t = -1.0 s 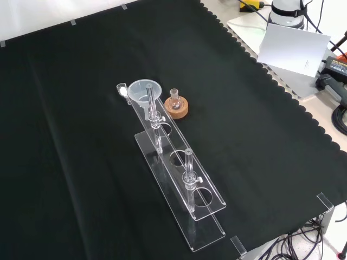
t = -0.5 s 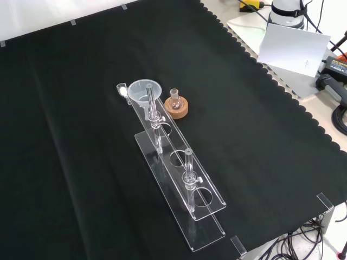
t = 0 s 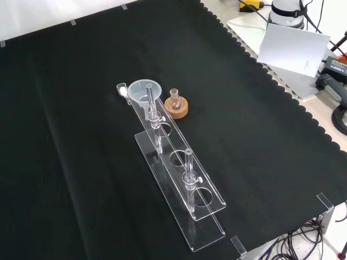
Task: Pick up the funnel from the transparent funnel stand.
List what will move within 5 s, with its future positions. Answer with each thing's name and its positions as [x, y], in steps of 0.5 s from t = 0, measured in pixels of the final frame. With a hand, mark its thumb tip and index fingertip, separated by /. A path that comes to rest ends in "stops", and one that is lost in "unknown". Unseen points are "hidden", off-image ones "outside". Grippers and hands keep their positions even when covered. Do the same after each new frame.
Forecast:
white robot hand: outside outside outside [166, 26]/[126, 24] [169, 48]/[124, 47] [171, 70]/[123, 70] [175, 76]/[124, 78] [179, 82]/[126, 86] [179, 90]/[128, 97] [174, 95]/[125, 102] [173, 97]/[124, 105]

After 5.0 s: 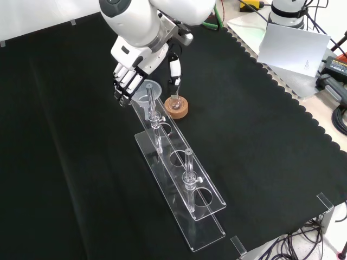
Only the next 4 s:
translucent plastic funnel: [145, 95] [145, 95] [145, 95] [145, 95] [145, 95] [145, 93] [146, 82] [148, 71] [149, 65]
white robot hand: [173, 97]/[124, 105] [170, 96]/[122, 105] [168, 95]/[120, 105] [168, 96]/[121, 107] [167, 97]/[122, 108] [167, 94]/[124, 103] [168, 84]/[125, 90] [169, 73]/[126, 76] [169, 67]/[126, 68]

